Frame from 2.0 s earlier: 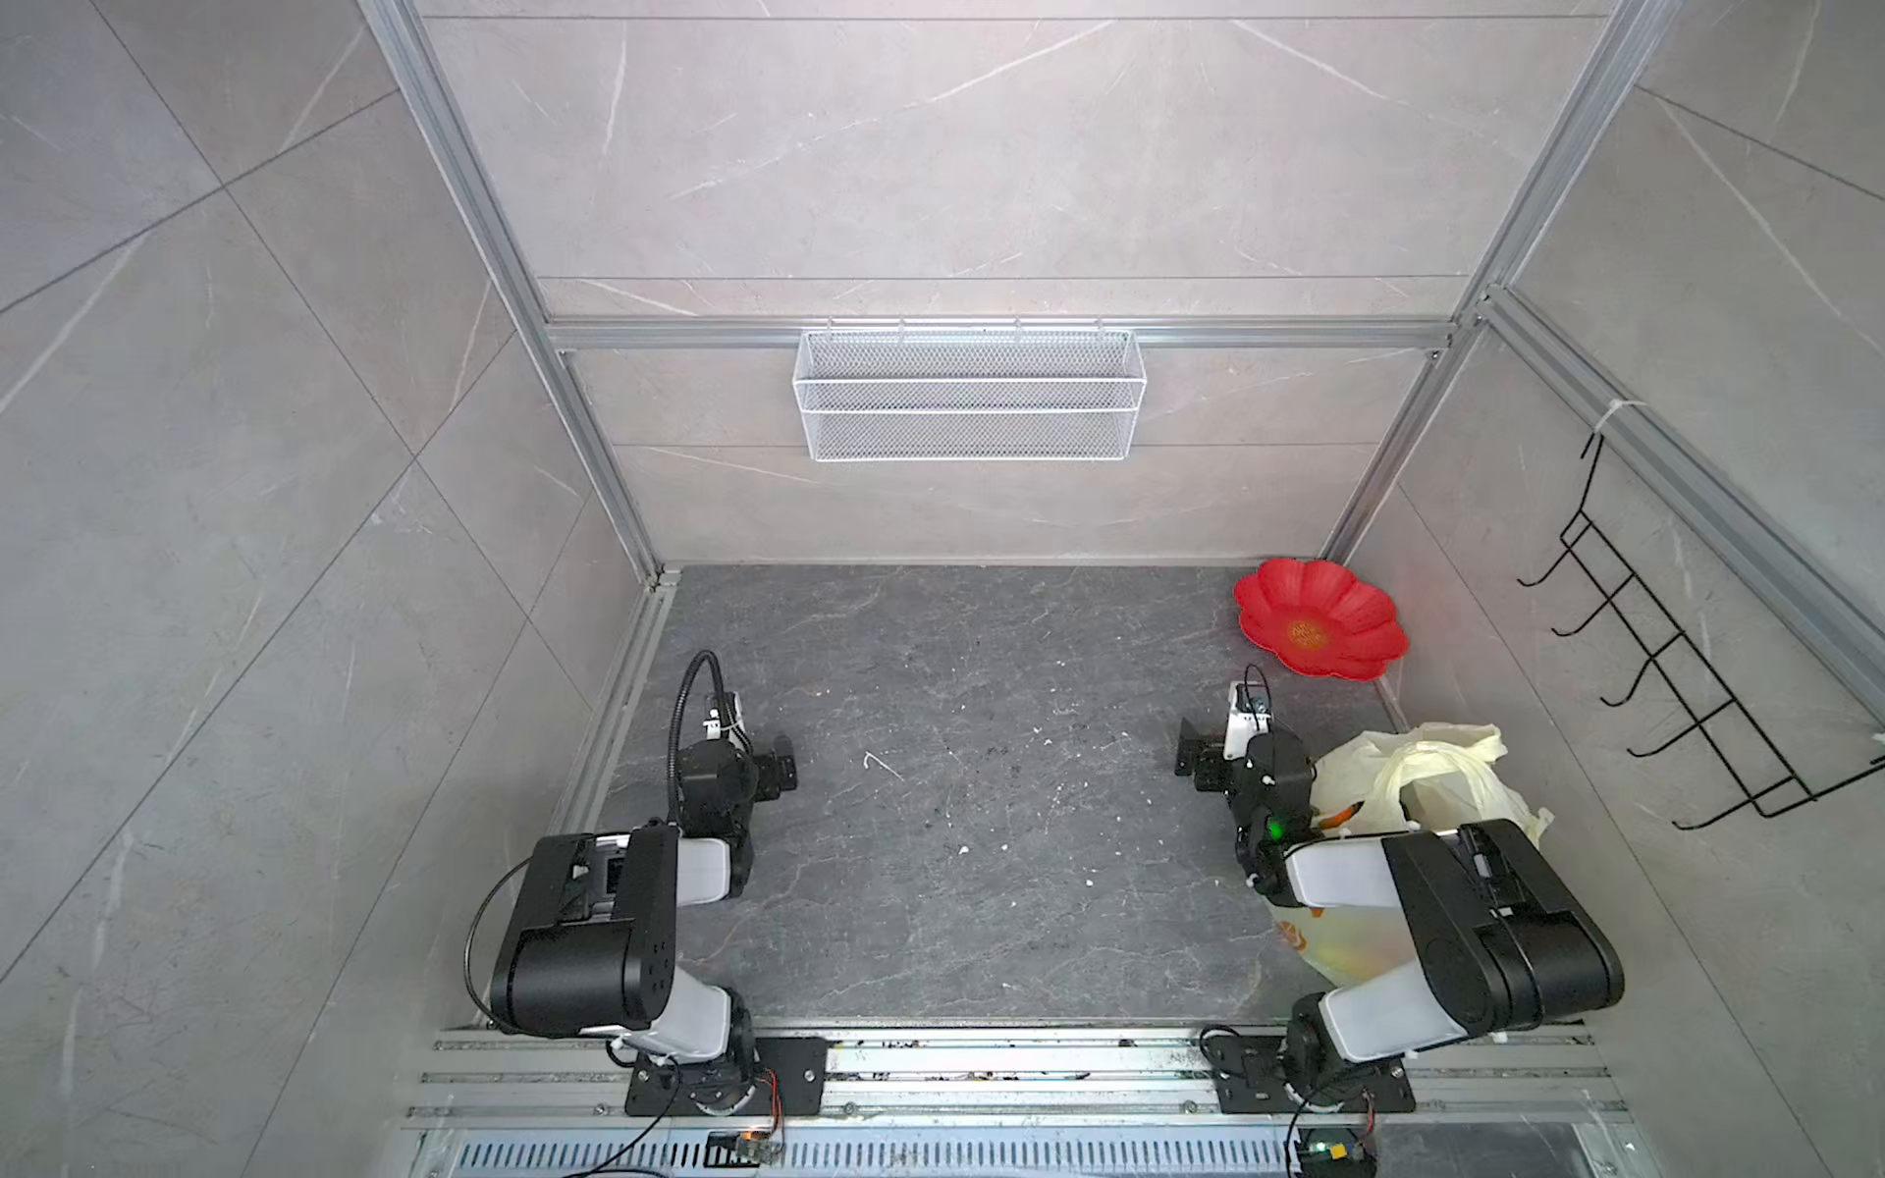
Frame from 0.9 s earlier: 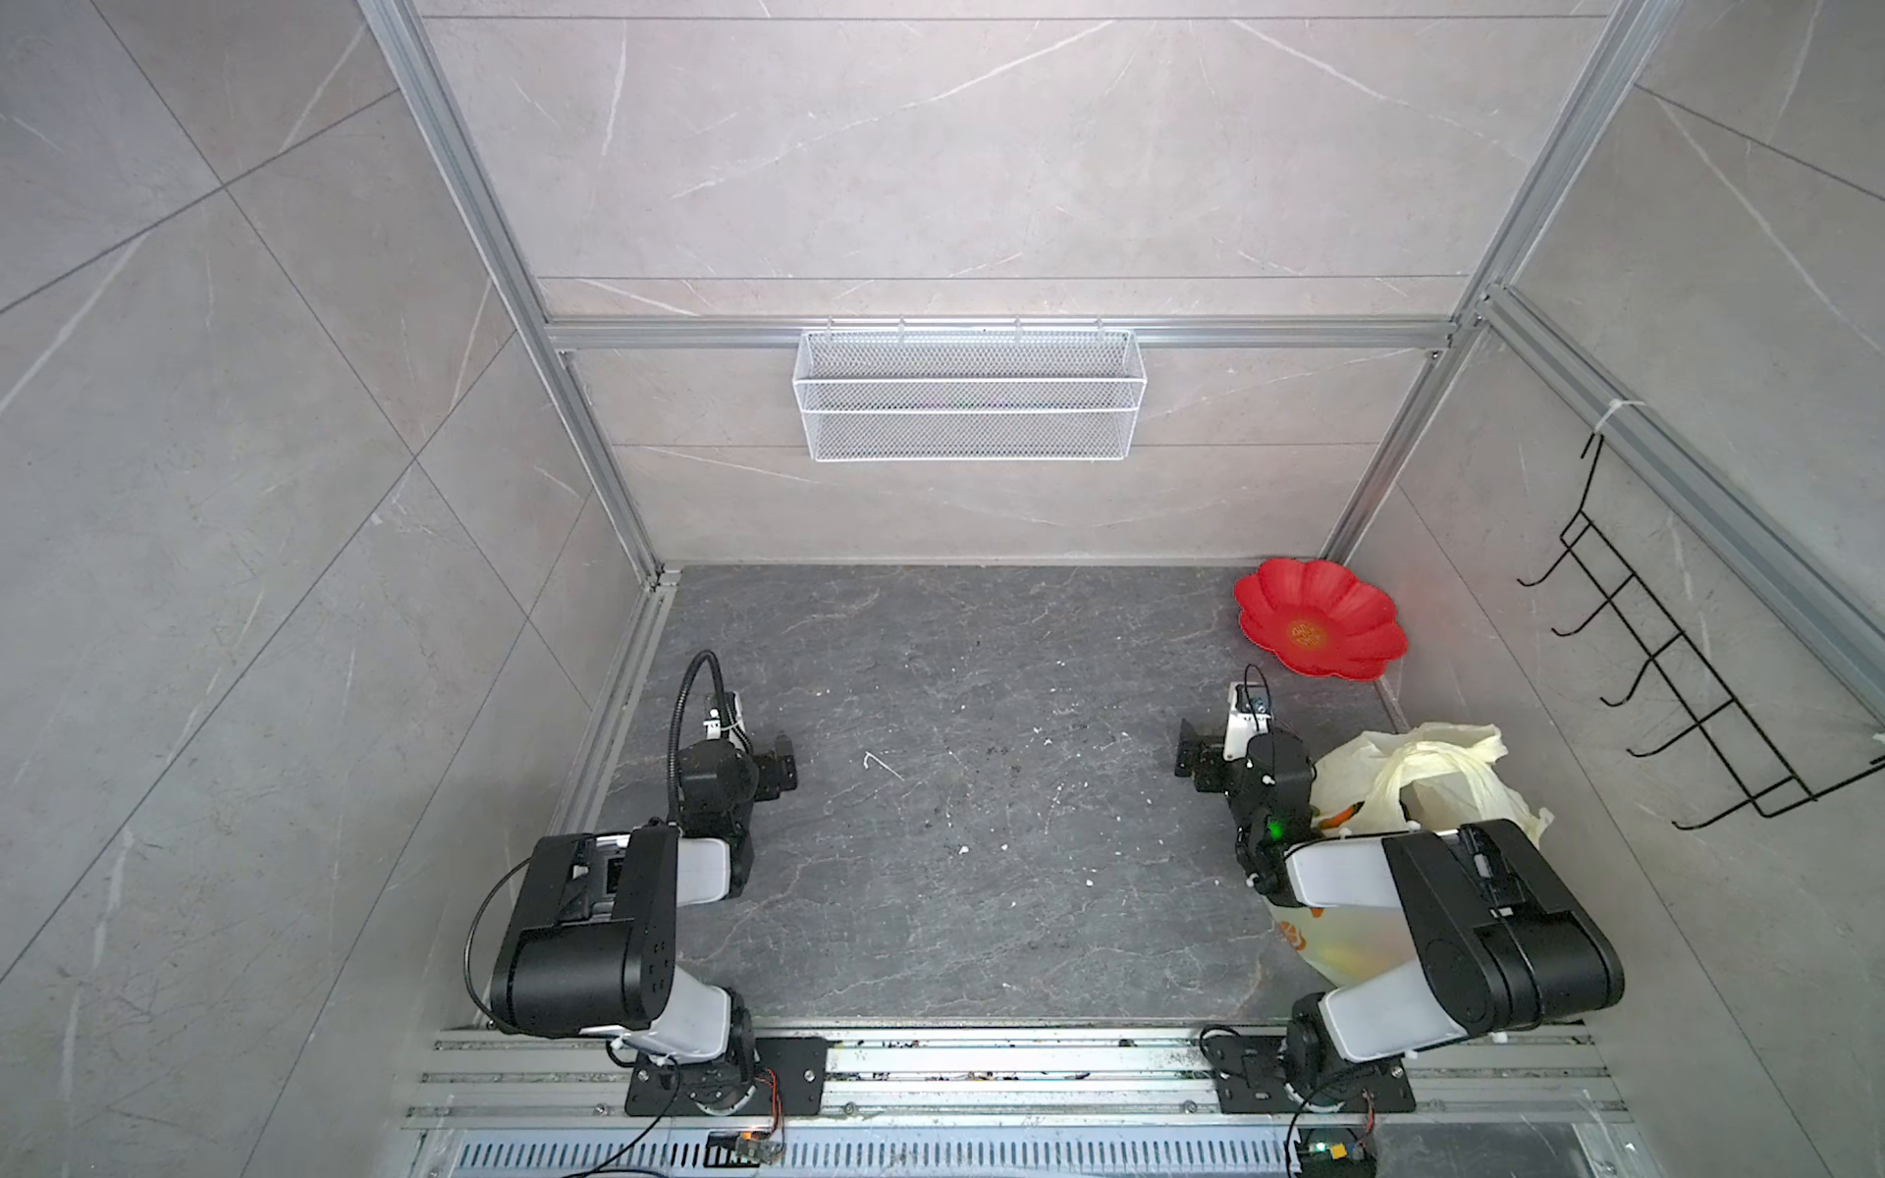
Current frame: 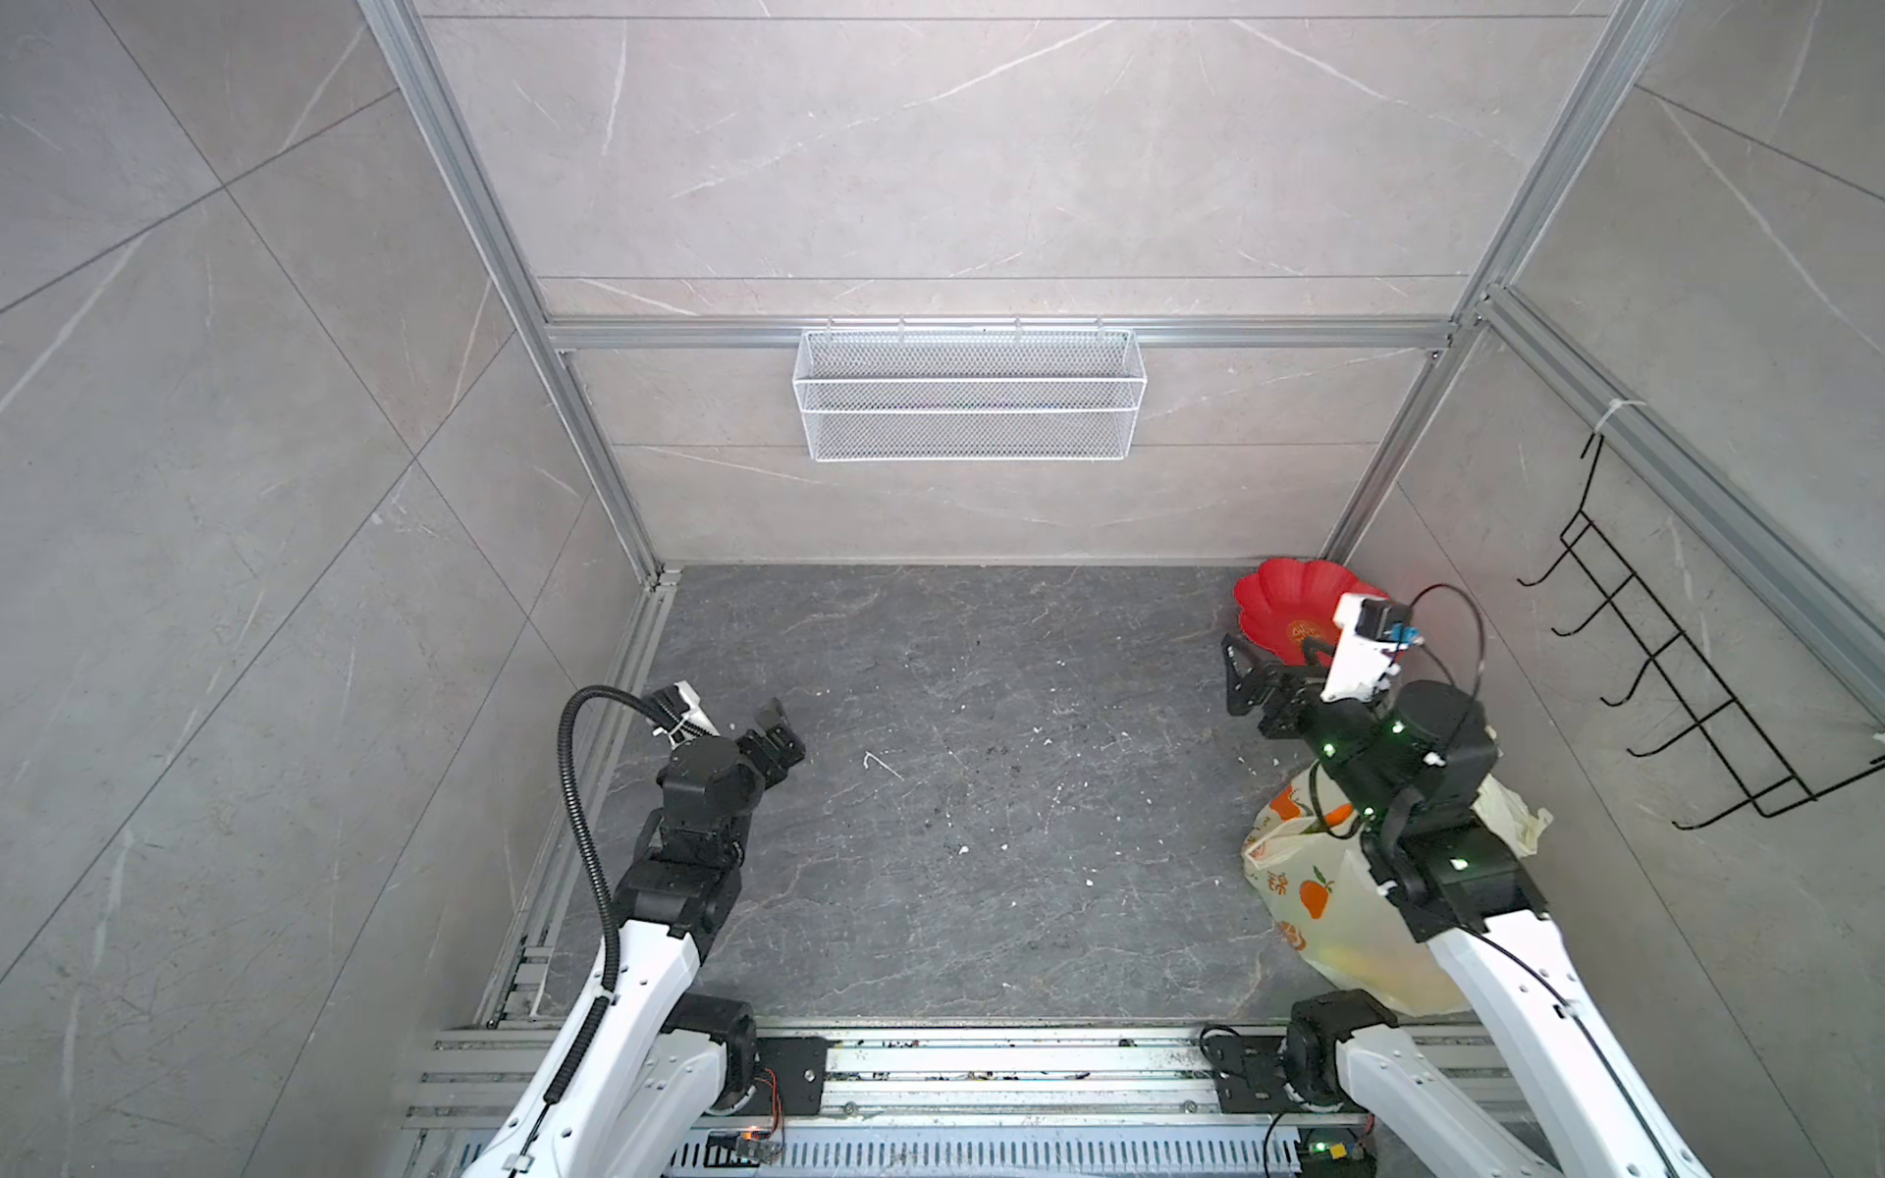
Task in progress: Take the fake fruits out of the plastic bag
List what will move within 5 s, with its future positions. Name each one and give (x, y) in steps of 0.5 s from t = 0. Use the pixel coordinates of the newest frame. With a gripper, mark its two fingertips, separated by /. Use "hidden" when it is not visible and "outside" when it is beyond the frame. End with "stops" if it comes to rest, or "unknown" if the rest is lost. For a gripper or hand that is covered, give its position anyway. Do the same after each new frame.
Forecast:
cream plastic bag with fruit print: (1393, 866) (1393, 866) (1390, 866) (1378, 869) (1348, 863) (1208, 835) (1068, 807) (992, 773) stops
green grape bunch: hidden hidden hidden (1289, 822) (1299, 822) hidden hidden hidden (948, 792) stops
left gripper: (775, 701)/(795, 736) (831, 757)/(851, 801) (834, 759)/(854, 806) (834, 757)/(854, 804) (829, 758)/(850, 805) (808, 763)/(832, 810) (788, 768)/(814, 815) (793, 769)/(818, 816) (838, 767)/(856, 816) (885, 758)/(889, 806) (966, 748)/(957, 801)
right gripper: (1228, 636)/(1231, 677) (1378, 666)/(1361, 713) (1390, 714)/(1365, 762) (1364, 712)/(1350, 737) (1332, 720)/(1322, 740) (1175, 711)/(1174, 729) (1018, 703)/(1025, 718) (965, 707)/(981, 750) (1027, 735)/(1044, 782) (1054, 759)/(1064, 790) (1078, 786)/(1081, 810)

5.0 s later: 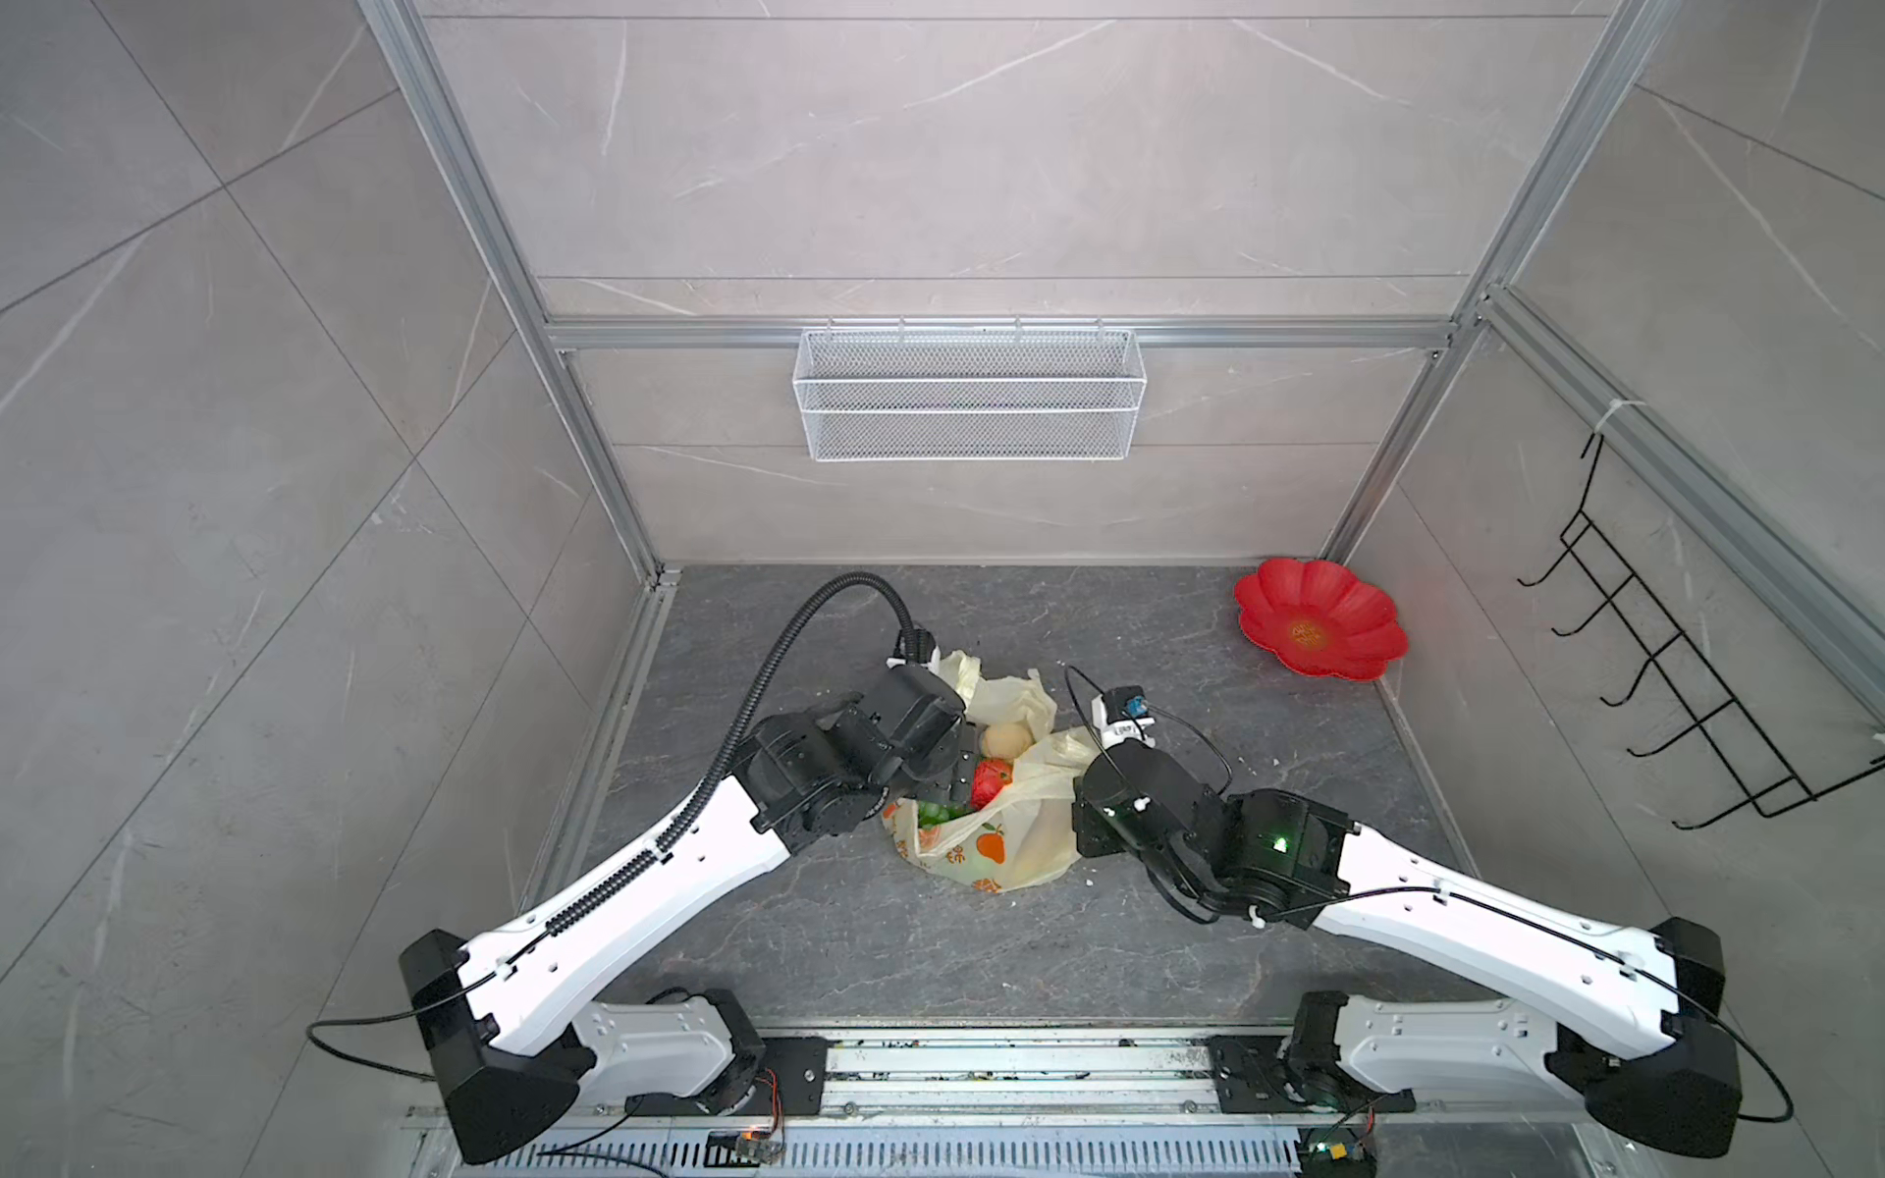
cream plastic bag with fruit print: (987, 777) (975, 783) (969, 786) (965, 784) (969, 784) (970, 786) (977, 786) (959, 760) (923, 716) (904, 689) (909, 688)
left gripper: (966, 748)/(957, 801) (845, 745)/(848, 763) (834, 775)/(836, 789) (859, 768)/(868, 798) (861, 773)/(870, 800) (852, 773)/(862, 796) (899, 751)/(912, 786) (876, 714)/(889, 749) (815, 662)/(825, 686) (791, 648)/(800, 666) (823, 692)/(833, 712)
right gripper: (1078, 786)/(1081, 810) (1137, 795)/(1137, 813) (1116, 833)/(1113, 851) (1085, 840)/(1084, 860) (1086, 843)/(1086, 863) (1115, 831)/(1118, 852) (1110, 822)/(1113, 845) (1086, 767)/(1087, 789) (1044, 676)/(1043, 695) (1010, 632)/(1008, 652) (989, 659)/(989, 683)

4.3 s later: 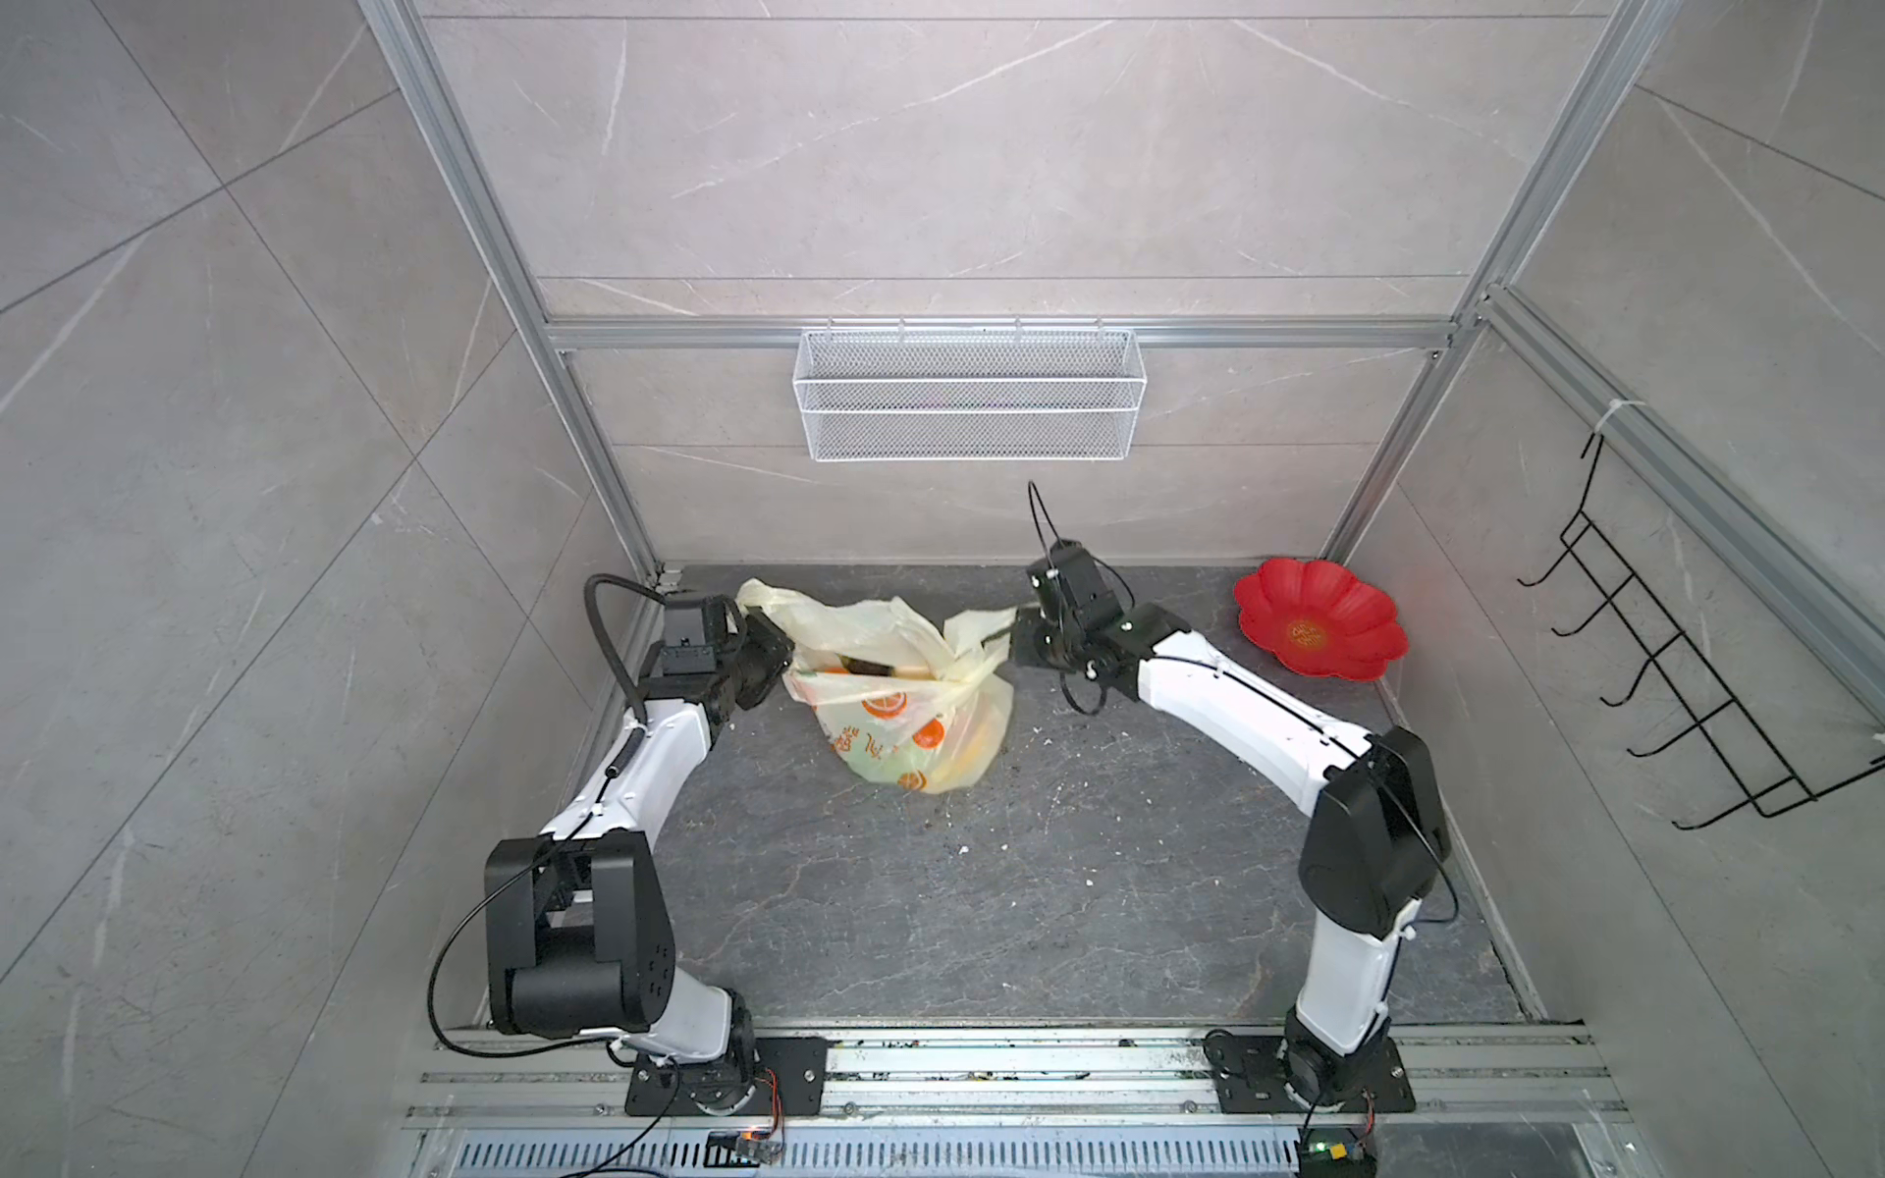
left gripper: (778, 630)/(786, 648) (810, 674)/(820, 694) (842, 719)/(853, 740) (875, 763)/(887, 786) (875, 775)/(884, 797) (866, 763)/(878, 795) (828, 748)/(834, 804) (913, 754)/(919, 804) (872, 742)/(875, 772) (884, 692)/(881, 722) (822, 686)/(816, 707)
right gripper: (1019, 621)/(1016, 639) (997, 648)/(997, 670) (976, 674)/(977, 702) (954, 701)/(957, 733) (935, 699)/(943, 735) (937, 713)/(939, 748) (925, 727)/(925, 754) (931, 730)/(931, 757) (939, 733)/(939, 760) (928, 751)/(928, 777) (931, 757)/(931, 783)

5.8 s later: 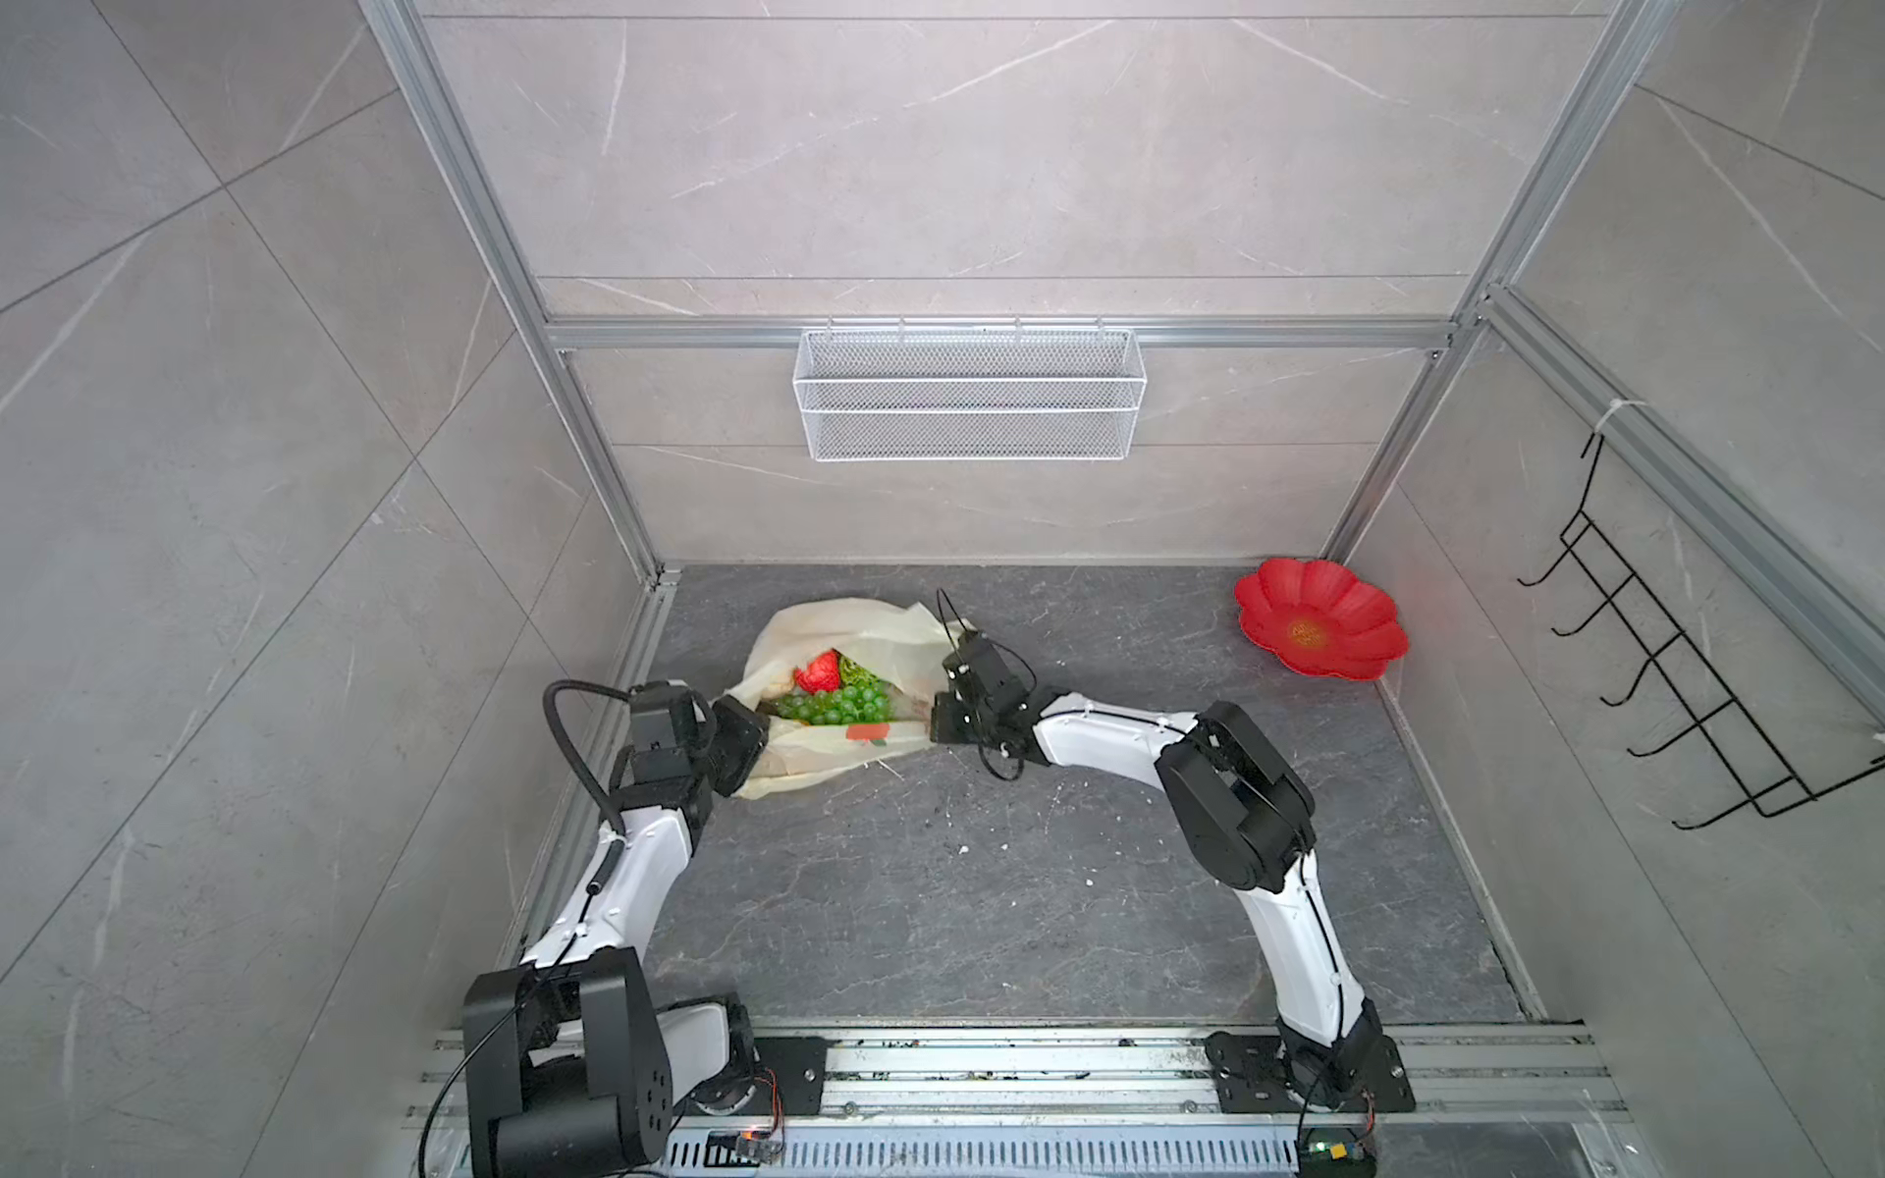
cream plastic bag with fruit print: (842, 692) (857, 716) (851, 730) (846, 736) (852, 733) stops
green grape bunch: (834, 704) (863, 724) (854, 733) stops
left gripper: (763, 719)/(763, 736) (804, 757)/(813, 775) (798, 783)/(807, 804) (790, 798)/(802, 822) (793, 804)/(805, 830) (799, 791)/(810, 815) stops
right gripper: (934, 710)/(934, 733) (948, 730)/(948, 754) (887, 719)/(895, 754) (834, 683)/(850, 715) (869, 649)/(880, 680) (906, 693)/(918, 732) (1135, 655)/(1120, 696) (1206, 649)/(1189, 684) (1238, 650)/(1224, 677) (1269, 651)/(1259, 670) (1277, 649)/(1268, 667)

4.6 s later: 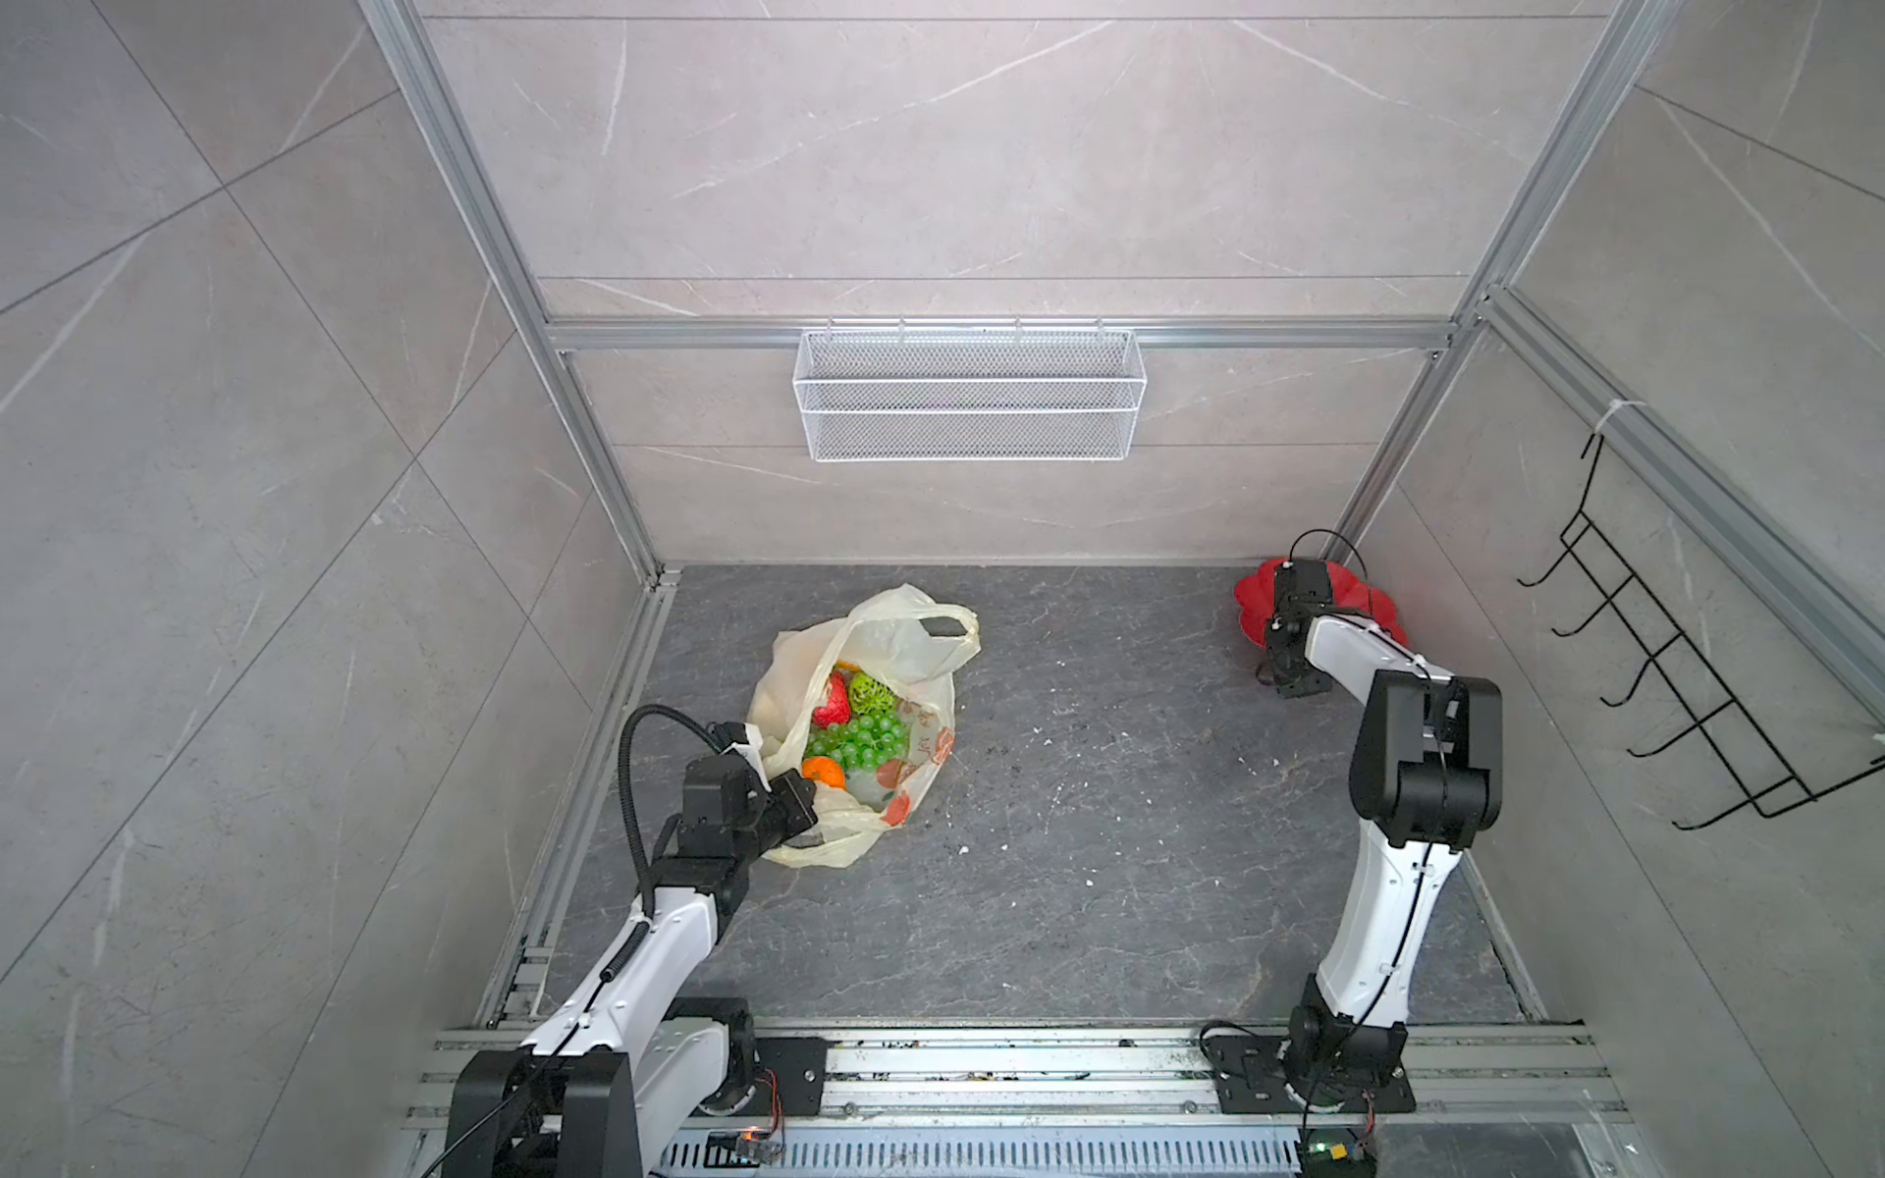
cream plastic bag with fruit print: (857, 724) (857, 724) (857, 724) (857, 724) (857, 724) (857, 724) (855, 741) (843, 761) stops
red flower-shaped bowl: (1319, 618) (1293, 607) (1221, 632) (1130, 690) (1076, 762) (1071, 799) stops
green grape bunch: (857, 742) (857, 742) (857, 742) (857, 742) (857, 742) (857, 742) (848, 756) (832, 773) stops
fake orange: (822, 777) (822, 777) (822, 777) (822, 777) (822, 777) (822, 777) (819, 794) (810, 809) stops
bumpy yellow-green fake fruit: (872, 695) (872, 695) (872, 695) (872, 695) (872, 695) (872, 695) (869, 707) (862, 723) (860, 732) (860, 738) hidden
left gripper: (804, 786)/(816, 813) (804, 786)/(816, 813) (804, 786)/(816, 813) (804, 786)/(816, 813) (804, 786)/(816, 813) (806, 788)/(816, 815) (791, 820)/(802, 846) (778, 841)/(789, 865) stops
right gripper: (1275, 651)/(1267, 669) (1278, 649)/(1269, 666) (1243, 666)/(1235, 684) (1195, 710)/(1187, 729) (1172, 771)/(1160, 792) (1172, 805)/(1159, 828) (1116, 762)/(1117, 798) (931, 769)/(937, 814) (875, 795)/(881, 837) (875, 822)/(881, 859) (864, 789)/(878, 822)

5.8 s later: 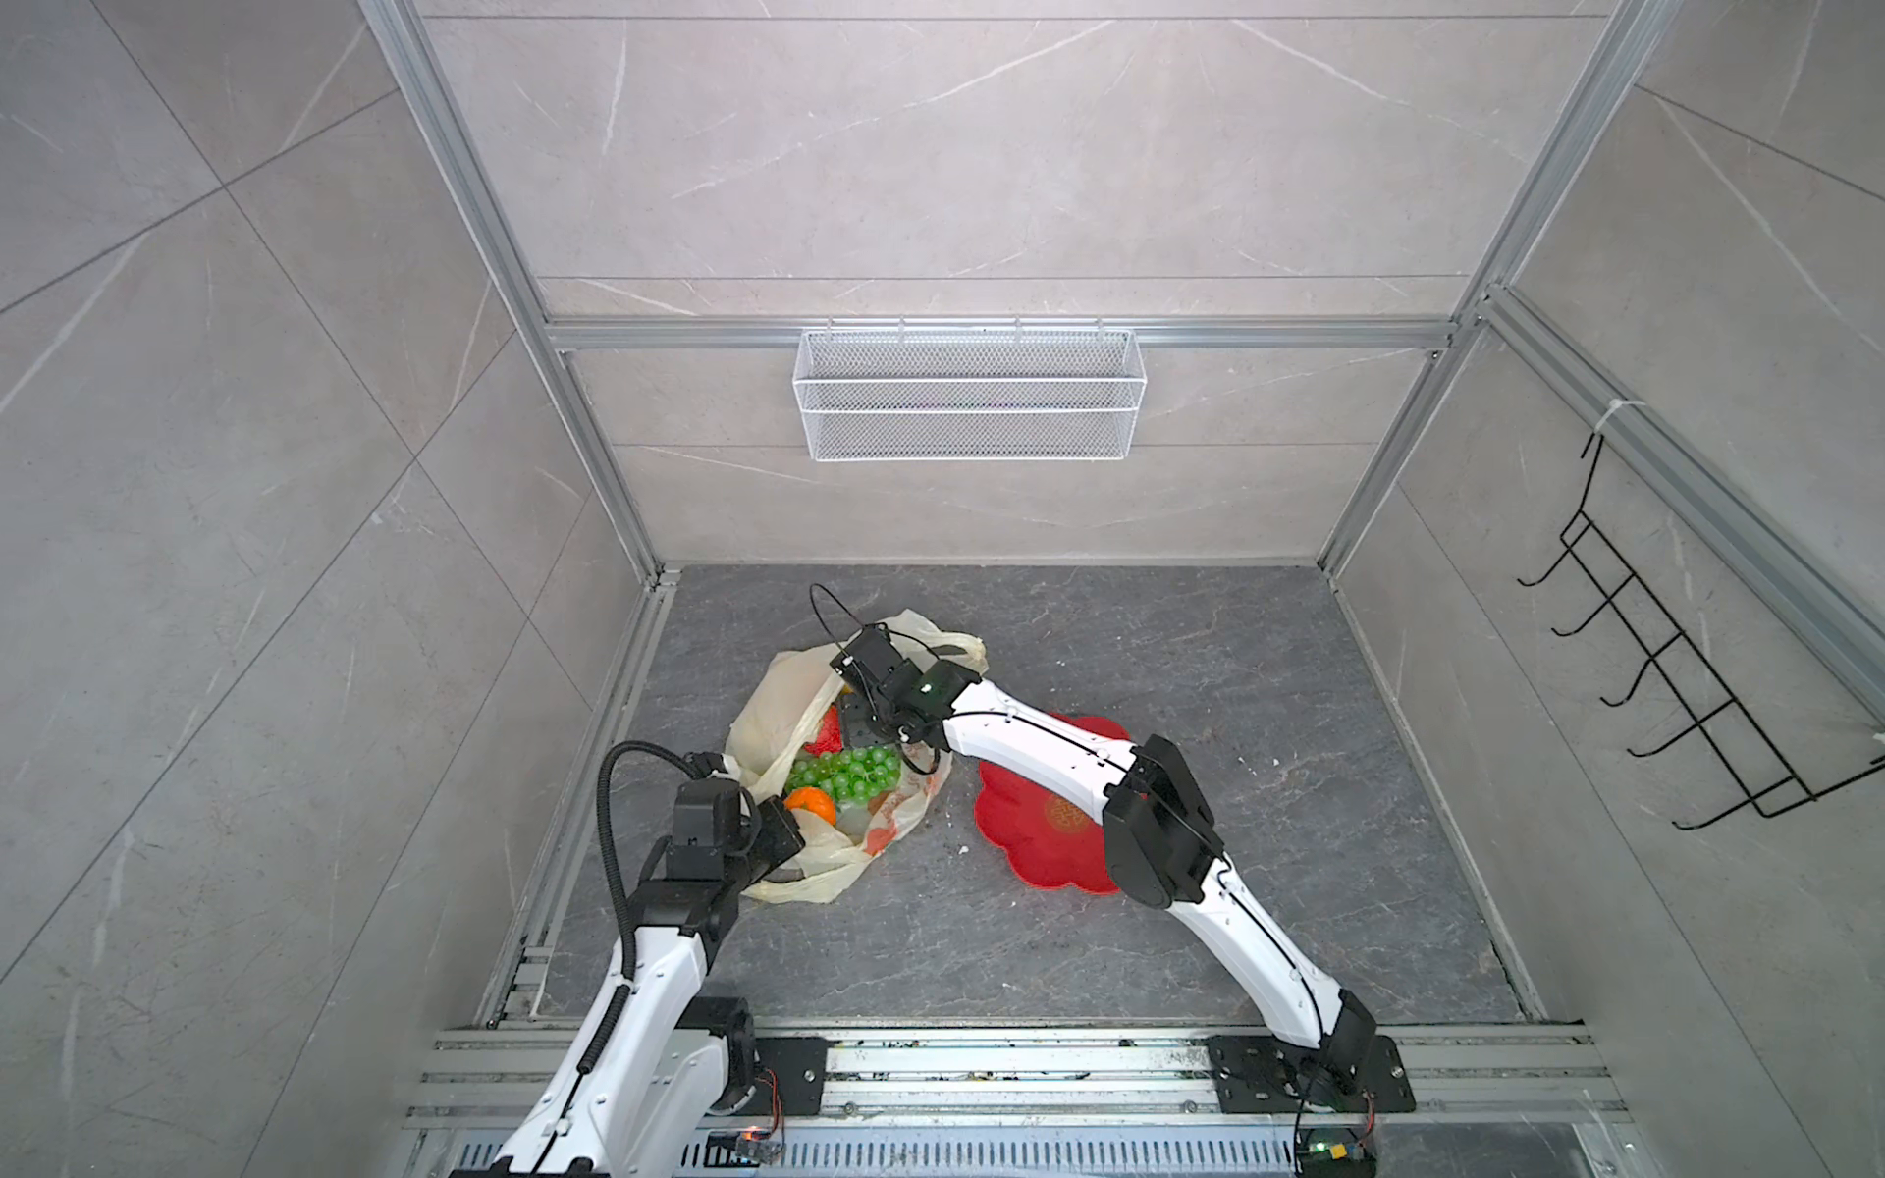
right gripper: (842, 713)/(872, 739) (836, 716)/(866, 742) (836, 710)/(866, 736) (838, 736)/(862, 763) (850, 751)/(871, 783) (840, 749)/(862, 778) (831, 748)/(857, 775) (824, 736)/(851, 765) (842, 742)/(866, 773) (878, 749)/(897, 786) (907, 754)/(922, 795)

